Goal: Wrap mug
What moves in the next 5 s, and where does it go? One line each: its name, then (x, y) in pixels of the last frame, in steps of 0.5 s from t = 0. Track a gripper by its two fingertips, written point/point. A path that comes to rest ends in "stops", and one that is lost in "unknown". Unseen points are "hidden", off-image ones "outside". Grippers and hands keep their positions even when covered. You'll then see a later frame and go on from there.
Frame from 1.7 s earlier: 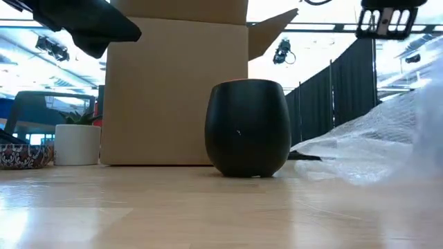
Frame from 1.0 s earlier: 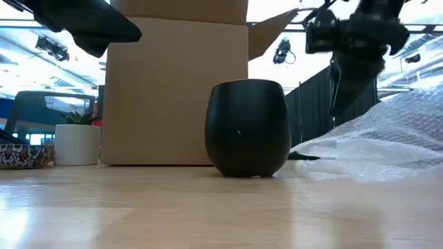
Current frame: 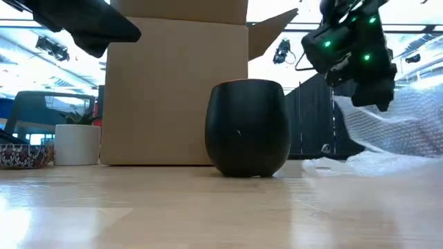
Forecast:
bubble wrap sheet: (391, 135) (397, 144) (399, 151) (393, 155) (370, 161) (367, 160) (366, 159) (364, 155) (359, 150) (353, 147) (362, 152)
left gripper: (139, 35)/(98, 56) (139, 35)/(98, 56) (139, 35)/(98, 56) (139, 35)/(98, 56) (139, 35)/(98, 56) (141, 32)/(101, 52) (155, 23)/(112, 43) (190, 12)/(146, 34) (222, 17)/(186, 25) (222, 46)/(208, 8) (187, 61)/(176, 47)
right gripper: (381, 110)/(386, 108) (391, 112)/(395, 110) (393, 124)/(398, 121) (375, 147)/(382, 143) (323, 156)/(329, 154) (316, 131)/(321, 128) (355, 133)/(361, 131) (345, 151)/(353, 150) (333, 146)/(341, 145) (327, 137)/(336, 136) (299, 63)/(305, 62)

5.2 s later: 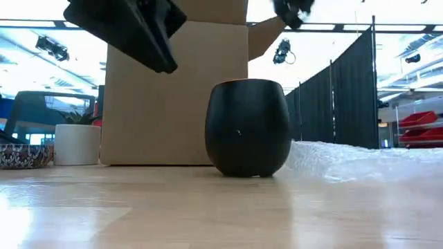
black mug: (248, 128) (248, 128) (248, 128) (248, 128) (245, 126) (256, 115) (311, 89) (283, 108) (294, 119) (321, 125) (315, 124)
bubble wrap sheet: (364, 163) (364, 163) (364, 163) (364, 163) (363, 163) (359, 165) (341, 167) (288, 174) (261, 184) (251, 194) (246, 194)
left gripper: (173, 69)/(160, 70) (178, 64)/(170, 64) (175, 66)/(170, 65) (172, 68)/(168, 67) (167, 74)/(160, 73) (156, 84)/(146, 83) (148, 89)/(134, 89) (183, 59)/(151, 56) (197, 65)/(156, 59) (195, 93)/(159, 85) (183, 113)/(177, 110)
right gripper: (292, 28)/(298, 26) (274, 30)/(258, 23) (247, 60)/(241, 57) (248, 96)/(245, 88) (252, 104)/(246, 93) (263, 96)/(260, 87) (326, 76)/(321, 70) (292, 84)/(291, 76) (300, 97)/(298, 88) (326, 109)/(322, 100) (318, 105)/(315, 98)

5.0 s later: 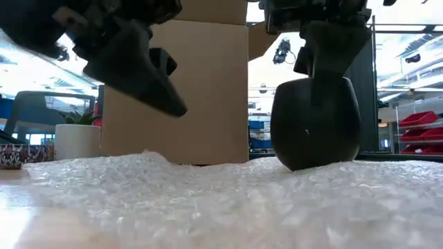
bubble wrap sheet: (246, 194) (248, 194) (232, 121) (232, 121) (232, 114) (235, 128) (235, 118) (246, 112) (257, 107) (258, 105) (246, 107)
left gripper: (183, 113)/(177, 110) (108, 108)/(94, 108) (76, 118)/(48, 118) (76, 114)/(48, 114) (114, 111)/(80, 111) (170, 111)/(135, 114) (183, 107)/(156, 104) (189, 102)/(162, 100) (194, 97)/(169, 96) (199, 92)/(176, 92) (202, 88)/(185, 88)
right gripper: (318, 105)/(315, 98) (315, 106)/(313, 98) (315, 100)/(310, 93) (311, 76)/(301, 69) outside outside outside outside outside outside outside

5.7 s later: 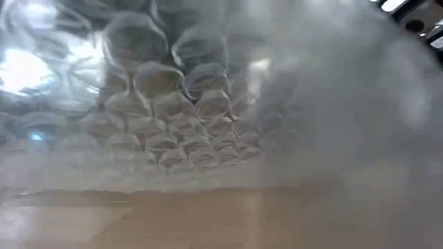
bubble wrap sheet: (228, 111) (221, 118) (223, 108) (230, 95) (235, 93) (239, 101) (244, 110) (250, 108) (242, 101) (225, 117) (221, 124)
left gripper: (208, 83)/(197, 83) (210, 83)/(201, 83) (177, 54)/(168, 54) (78, 24)/(65, 24) (80, 40)/(70, 42) (72, 75)/(54, 76) (54, 111)/(26, 112) (69, 123)/(43, 126) (76, 90)/(49, 91) (91, 27)/(74, 27) (77, 116)/(52, 105)
right gripper: (360, 131)/(346, 118) (396, 167)/(386, 157) (352, 101)/(339, 87) (288, 19)/(292, 15) outside outside (299, 53)/(307, 55) outside outside outside outside

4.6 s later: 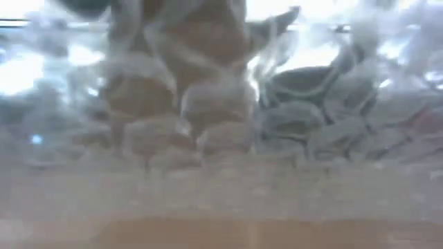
black mug: (307, 123) (307, 123) (298, 122) (292, 121) (282, 121) (266, 121) (249, 122) (243, 122) (244, 122) (247, 120) (251, 118)
bubble wrap sheet: (221, 121) (221, 124) (219, 165) (218, 194) (220, 192) (224, 190) (227, 188) (229, 187) (231, 187) (234, 187) (237, 189)
left gripper: (96, 14)/(82, 14) (73, 142)/(45, 128) (87, 160)/(82, 153) (80, 155)/(95, 145) (81, 143)/(97, 134) (79, 124)/(95, 118) (77, 104)/(93, 103) (87, 114)/(101, 112) (105, 143)/(115, 138) (114, 156)/(122, 150) (117, 160)/(125, 153)
right gripper: outside outside (442, 114)/(442, 121) (422, 118)/(431, 124) (394, 120)/(402, 124) (370, 120)/(368, 122) (346, 119)/(334, 119) (322, 118)/(308, 114) (299, 117)/(288, 107) (290, 112)/(281, 101) (290, 104)/(284, 96)

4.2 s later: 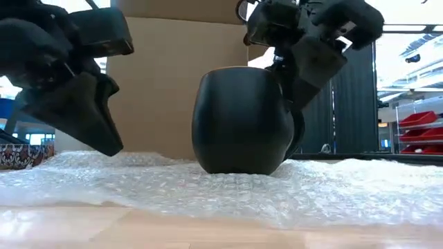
bubble wrap sheet: (232, 187) (235, 188) (238, 189) (239, 190) (239, 191) (239, 192) (239, 192) (239, 192) (239, 192) (253, 182) (270, 170)
left gripper: (111, 154)/(120, 148) (115, 158)/(123, 151) (119, 161)/(126, 154) (121, 163)/(127, 156) (122, 163)/(128, 156) (123, 163)/(129, 156) (126, 166)/(132, 158) (134, 165)/(140, 155) (137, 167)/(142, 159) (133, 168)/(138, 161) (127, 167)/(133, 161)
right gripper: (289, 116)/(280, 104) (290, 108)/(282, 99) (290, 101)/(285, 94) (289, 99)/(288, 96) (286, 101)/(290, 102) (291, 74)/(297, 73) (329, 41)/(334, 38) outside outside outside (417, 61)/(426, 64)

